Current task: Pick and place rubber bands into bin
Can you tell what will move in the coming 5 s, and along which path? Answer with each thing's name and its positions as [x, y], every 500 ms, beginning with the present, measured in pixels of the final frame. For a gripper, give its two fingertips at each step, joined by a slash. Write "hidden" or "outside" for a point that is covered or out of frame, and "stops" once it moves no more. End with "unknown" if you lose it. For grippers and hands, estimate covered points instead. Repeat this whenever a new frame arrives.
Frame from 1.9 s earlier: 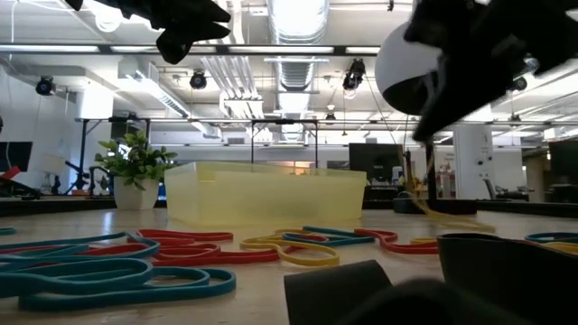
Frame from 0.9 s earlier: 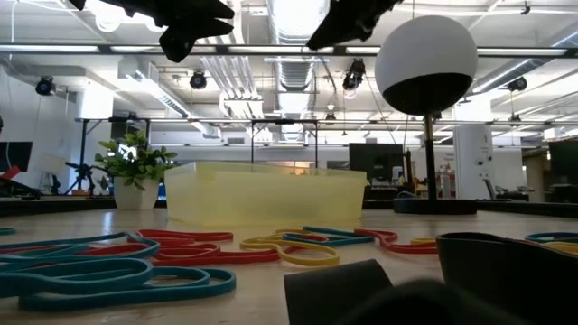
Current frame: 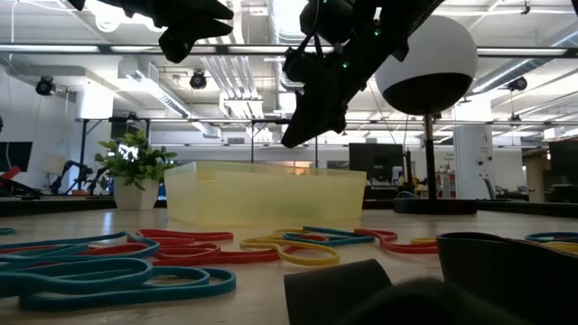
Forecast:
teal rubber band: [5, 231] [5, 231] [5, 231] [5, 231] [5, 231] [5, 231] [10, 226] [59, 190] [168, 127] [230, 140] [251, 167]
robot's left gripper: [230, 30]/[230, 18] [204, 42]/[199, 27] [82, 104]/[60, 90] [15, 185]/outside outside outside outside [80, 170]/[80, 170] [205, 51]/[205, 51] [245, 96]/[245, 96] [251, 125]/[251, 125]
robot's right gripper: [283, 144]/[285, 145] [321, 99]/[320, 110] [403, 57]/[397, 73] [442, 48]/[437, 66] [437, 44]/[433, 61] [436, 44]/[433, 59] [430, 48]/[428, 60] [426, 50]/[424, 60] [418, 50]/[417, 58] stops

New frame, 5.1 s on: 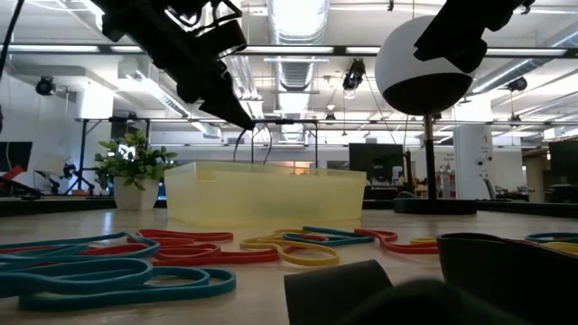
yellow rubber band: [562, 246] [562, 246] [562, 246] [562, 246] [562, 246] [565, 240] [568, 229] [554, 135] [503, 70] [416, 28] [452, 34]
teal rubber band: [555, 237] [555, 237] [555, 237] [555, 237] [555, 236] [553, 235] [550, 235] [541, 179] [518, 153] [387, 104] [483, 112]
robot's left gripper: [251, 125]/[251, 125] [252, 108]/[253, 108] [249, 80]/[250, 79] [248, 80]/[250, 79] [248, 80]/[250, 79] [248, 80]/[250, 79] [248, 80]/[250, 79] [248, 80]/[250, 79] [252, 74]/[254, 73] stops
robot's right gripper: [415, 52]/[414, 59] [456, 66]/[451, 78] outside outside outside outside outside [541, 122]/[541, 122] [481, 46]/[481, 46] outside outside

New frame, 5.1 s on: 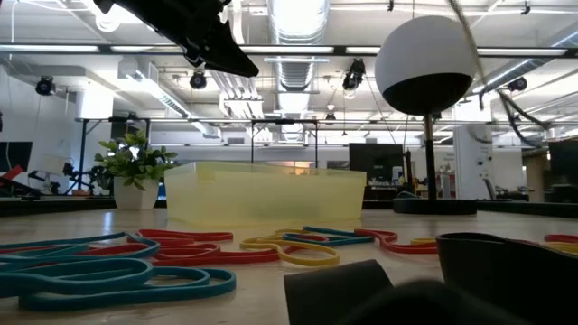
yellow rubber band: [466, 38] [456, 50] [445, 62] [453, 87] [490, 132] [526, 177] [504, 217] [497, 230] stops
teal rubber band: [515, 117] [478, 122] [441, 126] [440, 146] [493, 191] [545, 236] [544, 236] [544, 236] [544, 236] [543, 235] [535, 231]
robot's left gripper: [252, 73]/[254, 72] [252, 74]/[254, 72] [253, 71]/[255, 70] [254, 70]/[257, 68] [262, 56]/[264, 53] [262, 55]/[265, 52] [262, 56]/[264, 53] [261, 59]/[263, 56] [259, 65]/[261, 62] stops
robot's right gripper: outside outside [430, 4]/[430, 4] [436, 6]/[436, 6] [470, 74]/[470, 74] [517, 128]/[517, 128] [534, 94]/[524, 104] [528, 92]/[501, 105] [570, 193]/[543, 195] [573, 230]/[550, 229] [574, 251]/[551, 248]

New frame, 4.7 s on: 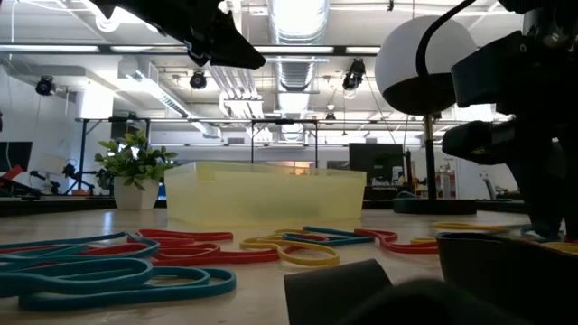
teal rubber band: [542, 235] [531, 229] [535, 173] [432, 47] [330, 92] [312, 144] hidden hidden hidden hidden hidden
robot's left gripper: [259, 65]/[261, 62] [259, 64]/[261, 62] [259, 65]/[261, 62] [260, 63]/[262, 60] [266, 38]/[269, 32] [253, 16]/[256, 9] [247, 31]/[248, 24] [176, 66]/[168, 50] [159, 151]/[148, 139] [180, 190]/[177, 187] [164, 218]/[160, 219]
robot's right gripper: [576, 244]/[552, 241] [564, 245]/[560, 244] [535, 130]/[535, 130] [432, 20]/[432, 20] [329, 70]/[329, 70] [304, 117]/[305, 118] [312, 105]/[316, 112] [392, 76]/[387, 88] [456, 39]/[450, 51] [489, 41]/[483, 51] [490, 41]/[485, 49]

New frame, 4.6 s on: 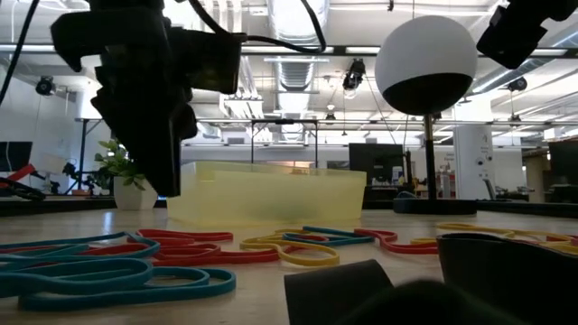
red rubber band: [181, 237] [179, 238] [178, 238] [173, 233] [203, 147] [235, 63] hidden hidden hidden hidden hidden
robot's left gripper: [176, 196]/[172, 194] [162, 225]/[159, 227] [148, 252]/[142, 255] [137, 252]/[137, 252] [193, 123]/[193, 123] [231, 60]/[231, 60] [237, 129]/[237, 129] [237, 139]/[238, 140] [238, 84]/[240, 80] [224, 78]/[226, 75] [226, 85]/[229, 80]
robot's right gripper: [490, 42]/[485, 51] [490, 41]/[485, 49] [487, 42]/[482, 49] [485, 43]/[481, 49] [485, 43]/[481, 50] [472, 47]/[469, 53] [457, 43]/[455, 48] [451, 41]/[449, 47] [506, 124]/[500, 129] outside outside/[572, 238]

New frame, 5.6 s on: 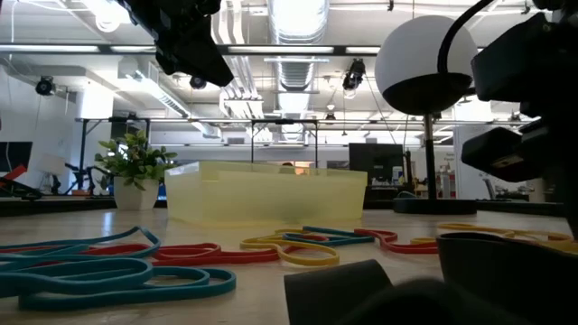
red rubber band: [564, 242] [528, 211] [437, 191] [346, 171] [298, 161] hidden hidden hidden hidden hidden hidden
teal rubber band: [79, 246] [79, 246] [79, 246] [79, 246] [79, 246] [79, 246] [79, 246] [79, 246] [79, 246] [92, 236] [145, 172]
robot's left gripper: [226, 83]/[229, 79] [227, 82]/[230, 77] [238, 70]/[241, 64] [240, 66]/[244, 59] [239, 66]/[242, 59] [208, 82]/[205, 72] [155, 84]/[138, 69] [150, 190]/[126, 186] [151, 234]/[123, 238] [155, 237]/[153, 237] [204, 124]/[204, 124]
robot's right gripper: outside [561, 150]/[561, 151] [395, 42]/[395, 42] [310, 102]/[311, 102] [299, 138]/[301, 139] [311, 113]/[313, 117] [365, 23]/[360, 34] [447, 5]/[442, 18] [464, 21]/[460, 29] [459, 23]/[456, 31] [457, 25]/[454, 32]

